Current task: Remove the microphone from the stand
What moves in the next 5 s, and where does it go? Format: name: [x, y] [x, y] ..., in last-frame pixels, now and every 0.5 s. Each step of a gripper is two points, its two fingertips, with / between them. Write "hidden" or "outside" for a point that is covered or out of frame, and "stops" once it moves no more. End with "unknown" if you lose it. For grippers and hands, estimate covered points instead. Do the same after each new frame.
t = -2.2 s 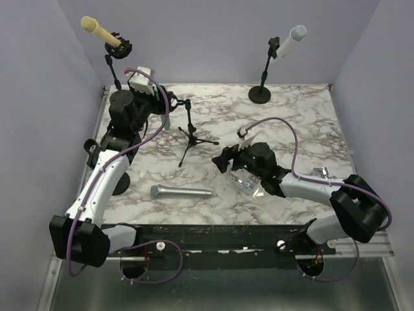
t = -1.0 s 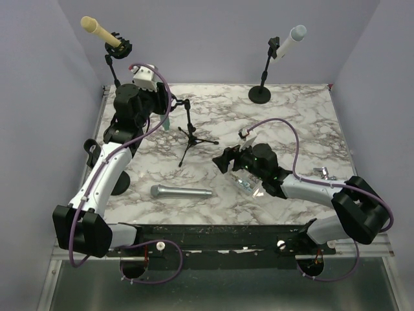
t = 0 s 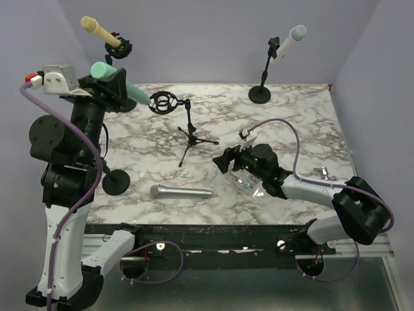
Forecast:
green microphone: [121, 84] [160, 144] [183, 170] [185, 172] [184, 176] [183, 176] [183, 176] [183, 175] [184, 173] stops
robot's left gripper: [110, 68]/[124, 67] [142, 133]/[148, 124] [163, 168]/[165, 158] [166, 175]/[167, 165] [165, 179]/[166, 169] [164, 179]/[165, 169] [165, 180]/[166, 170] [164, 181]/[166, 168] [164, 176]/[166, 160] [159, 174]/[162, 156] [138, 147]/[150, 132]
robot's right gripper: [213, 159]/[229, 150] [213, 159]/[229, 151] [213, 159]/[229, 151] [220, 155]/[237, 148] [221, 154]/[238, 147] [221, 154]/[238, 147] [221, 153]/[238, 146] [221, 153]/[238, 146] [221, 153]/[238, 146] [221, 154]/[238, 147] [214, 155]/[231, 148]

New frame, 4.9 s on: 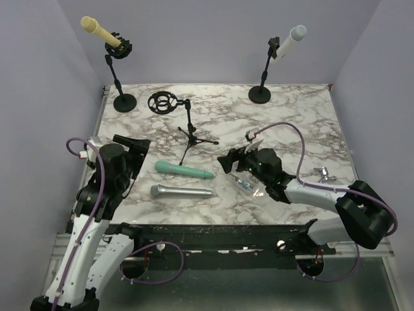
black tripod stand with ring mount: [184, 124] [184, 124] [184, 124] [184, 124] [184, 124] [185, 122] [185, 117] stops
robot's left gripper: [142, 158]/[150, 141] [147, 100]/[166, 98] [157, 105]/[174, 110] [158, 105]/[175, 112] [157, 104]/[171, 110] [156, 103]/[170, 109] [155, 103]/[169, 108] stops
robot's right gripper: [218, 157]/[235, 150] [196, 143]/[211, 142] [195, 132]/[203, 139] [189, 128]/[192, 135] [190, 130]/[191, 133] [190, 130]/[191, 133] [188, 124]/[192, 124] [192, 126]/[197, 123] [193, 126]/[199, 122] [190, 128]/[209, 118] [199, 117]/[215, 119]

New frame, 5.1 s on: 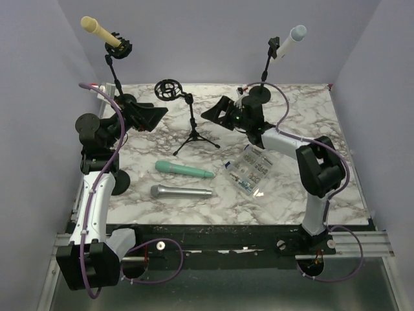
black tripod stand with ring mount: [187, 115] [187, 115] [187, 115] [187, 115] [183, 117] [180, 122] [180, 128] stops
robot's left gripper: [153, 103]/[166, 107] [153, 103]/[166, 107] [151, 102]/[163, 106] [150, 103]/[162, 105] [151, 103]/[162, 105] [151, 103]/[162, 105] [152, 103]/[163, 105] [178, 117]/[192, 122] [183, 133]/[203, 138] [175, 138]/[196, 136] [174, 130]/[189, 127]
robot's right gripper: [201, 116]/[213, 122] [192, 123]/[195, 130] [191, 123]/[193, 127] [191, 125]/[193, 127] [184, 126]/[188, 125] [181, 127]/[195, 123] [196, 137]/[215, 132] [213, 150]/[232, 145] [229, 157]/[249, 151] [231, 155]/[252, 149] [232, 155]/[253, 150]

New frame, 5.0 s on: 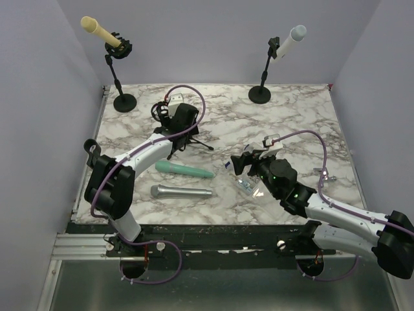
black tripod stand with ring mount: [180, 128] [167, 131] [146, 135] [120, 137] [112, 133] stops
robot's left gripper: [174, 130]/[191, 127] [170, 126]/[175, 124] [147, 129]/[151, 128] [122, 133]/[125, 130] [111, 124]/[115, 122] [111, 126]/[115, 123] [106, 130]/[120, 120] [122, 122]/[138, 111] [117, 82]/[133, 71] [104, 65]/[120, 59] [100, 39]/[115, 34]

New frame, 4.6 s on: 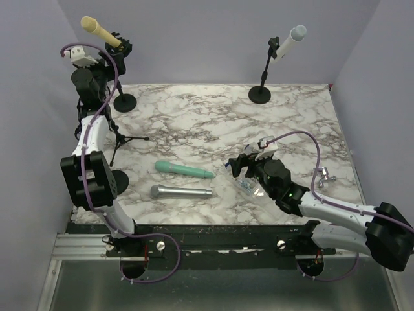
green microphone: [184, 170] [184, 170] [184, 170] [184, 170] [184, 170] [184, 170] [184, 170] [184, 170] [184, 170] [184, 170] [182, 178]
yellow microphone: [104, 35] [104, 33] [99, 30] [99, 31] [97, 28] [91, 18] [104, 47] [174, 121] [183, 148] [185, 156] [184, 163]
robot's left gripper: [103, 59]/[119, 53] [101, 37]/[115, 32] [97, 36]/[110, 31] [90, 35]/[102, 28] [95, 30]/[101, 27] [84, 15]/[92, 12] [103, 51]/[109, 46] [168, 123]/[171, 117] [179, 151]/[180, 144] [181, 159]/[182, 153] [179, 168]/[180, 161]

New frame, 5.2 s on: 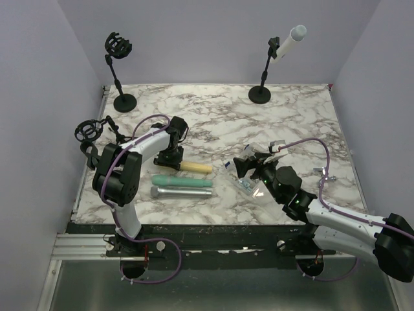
robot's left gripper: [179, 169]/[180, 162] [178, 172]/[181, 160] [177, 167]/[181, 152] [167, 136]/[177, 121] [119, 77]/[125, 66] [100, 64]/[103, 52] [96, 68]/[98, 53] [102, 68]/[106, 56] [107, 64]/[112, 53] [109, 64]/[114, 56] [111, 71]/[117, 63]

